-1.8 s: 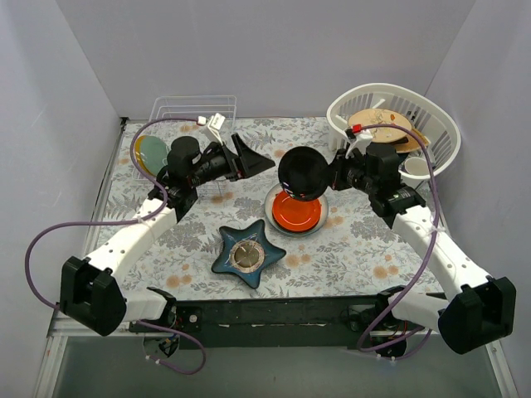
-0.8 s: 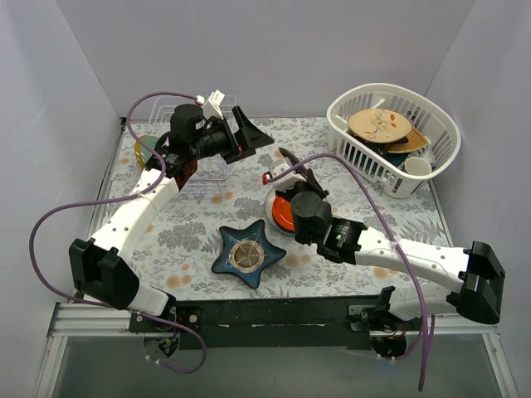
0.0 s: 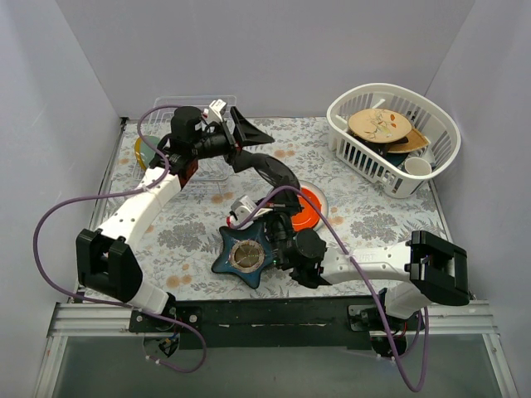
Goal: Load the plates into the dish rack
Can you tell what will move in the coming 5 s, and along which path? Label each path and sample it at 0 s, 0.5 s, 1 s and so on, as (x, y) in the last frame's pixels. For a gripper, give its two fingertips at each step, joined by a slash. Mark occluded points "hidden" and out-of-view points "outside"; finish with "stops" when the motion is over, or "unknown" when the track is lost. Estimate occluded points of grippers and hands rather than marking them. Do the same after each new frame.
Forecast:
black plate: (275, 172) (271, 173) (270, 174) (271, 171) (273, 166) (247, 154) (200, 139) (161, 128) (157, 138) (156, 143) (160, 151)
robot's left gripper: (264, 160)/(274, 139) (266, 165)/(272, 147) (267, 166)/(269, 160) (267, 164)/(268, 161) (268, 157)/(269, 155) (258, 131)/(259, 129) (175, 118)/(176, 116) (159, 123)/(161, 122) (158, 134)/(160, 133) (157, 139)/(159, 138) (160, 149)/(162, 148)
robot's right gripper: (283, 176)/(283, 176) (276, 177)/(276, 177) (272, 178)/(272, 178) (274, 183)/(276, 180) (278, 188)/(289, 177) (265, 195)/(292, 179) (270, 210)/(298, 193) (271, 214)/(297, 197) stops

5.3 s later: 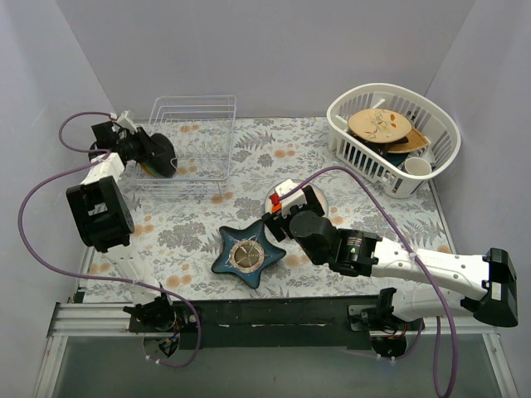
robot's left gripper: (165, 151)/(166, 150) (168, 153)/(170, 152) (162, 156)/(172, 151) (151, 152)/(167, 144) (145, 145)/(163, 135) (214, 158)/(234, 153) (246, 181)/(267, 180) (245, 185)/(266, 184) stops
robot's right gripper: (273, 214)/(298, 197) (275, 214)/(300, 198) (276, 213)/(301, 197) (277, 214)/(303, 197) (284, 213)/(310, 198) (307, 202)/(331, 195) (314, 198)/(323, 196) (314, 199)/(320, 198) (316, 208)/(322, 207) stops

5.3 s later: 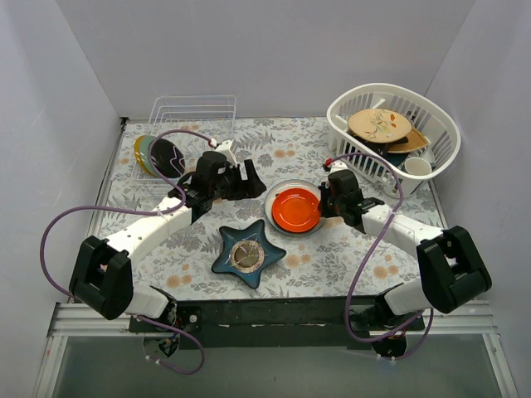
orange plate: (296, 209) (300, 207) (303, 207) (304, 198) (304, 194) (302, 191) (298, 186) (292, 179) (287, 174) (286, 178) (284, 184)
robot's left gripper: (244, 189)/(265, 187) (250, 192)/(266, 190) (267, 199)/(283, 199) (272, 202)/(288, 201) (277, 196)/(292, 195) (284, 201)/(293, 199) (290, 195)/(291, 194) (290, 196)/(291, 195) (271, 180)/(272, 179) (271, 187)/(272, 187) (270, 189)/(272, 189)
robot's right gripper: (320, 207)/(320, 207) (322, 197)/(322, 197) (325, 195)/(325, 195) (326, 187)/(326, 187) (326, 184)/(326, 184) (326, 180)/(326, 180) (330, 179)/(330, 179) (320, 180)/(331, 180) (307, 184)/(318, 180) (300, 185)/(308, 180) (302, 182)/(302, 182)

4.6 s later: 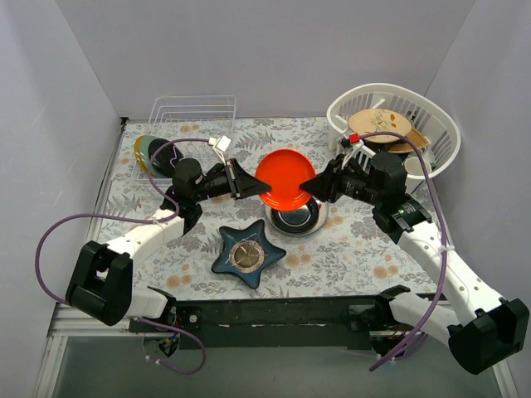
orange plate: (285, 179) (284, 185) (294, 181) (297, 177) (278, 173) (284, 167) (276, 152) (275, 149) (277, 150) (279, 151) (233, 120)
robot's left gripper: (271, 187)/(272, 187) (270, 190)/(273, 191) (266, 178)/(274, 178) (251, 144)/(270, 137) (242, 130)/(266, 119) (244, 135)/(267, 121) (253, 145)/(273, 131) (266, 141)/(271, 136) (272, 136)/(274, 133) (278, 140)/(279, 138) (227, 107)/(229, 105)
robot's right gripper: (301, 183)/(304, 181) (301, 184)/(301, 184) (315, 180)/(315, 180) (315, 177)/(315, 177) (288, 174)/(288, 174) (289, 169)/(289, 169) (281, 154)/(281, 154) (279, 152)/(279, 152) (274, 161)/(280, 153) (277, 175)/(297, 161) (281, 196)/(310, 179)

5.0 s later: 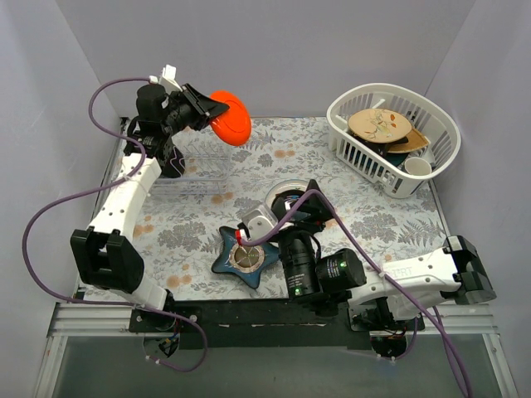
orange plate: (230, 118) (178, 106) (168, 111) (167, 114) (165, 127) (166, 140) (168, 147) (170, 153) (174, 155) stops
robot's left gripper: (225, 107)/(227, 105) (166, 98)/(168, 96) (166, 102)/(168, 101) (166, 107)/(168, 105) (165, 120)/(168, 120) (162, 137)/(164, 136) (165, 137)/(167, 137) (169, 146)/(170, 145) (173, 148)/(176, 147) (170, 150)/(182, 143) (143, 138)/(161, 129)
robot's right gripper: (281, 196)/(311, 179) (301, 185)/(335, 168) (264, 132)/(295, 116) (281, 118)/(313, 99) (286, 164)/(311, 145) (283, 174)/(307, 156) (284, 175)/(308, 157) (285, 175)/(309, 157) (286, 177)/(309, 159) (286, 181)/(310, 164) (286, 185)/(310, 168)

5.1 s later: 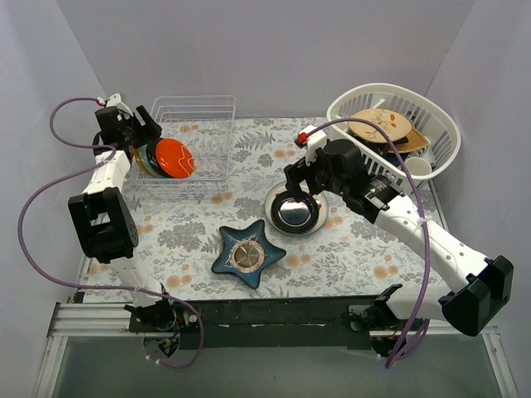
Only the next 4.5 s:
robot's left gripper: (142, 137)/(160, 128) (164, 130)/(184, 122) (234, 166)/(255, 164) (249, 182)/(271, 180) (250, 187)/(272, 186) (251, 191)/(273, 191) (251, 192)/(273, 191) stops
robot's right gripper: (287, 185)/(310, 168) (292, 193)/(316, 179) (300, 193)/(325, 184) (304, 192)/(329, 185) (305, 194)/(329, 187) (311, 208)/(323, 205) (316, 213)/(323, 212) (315, 212)/(322, 211) (317, 208)/(317, 208) (321, 200)/(321, 200)

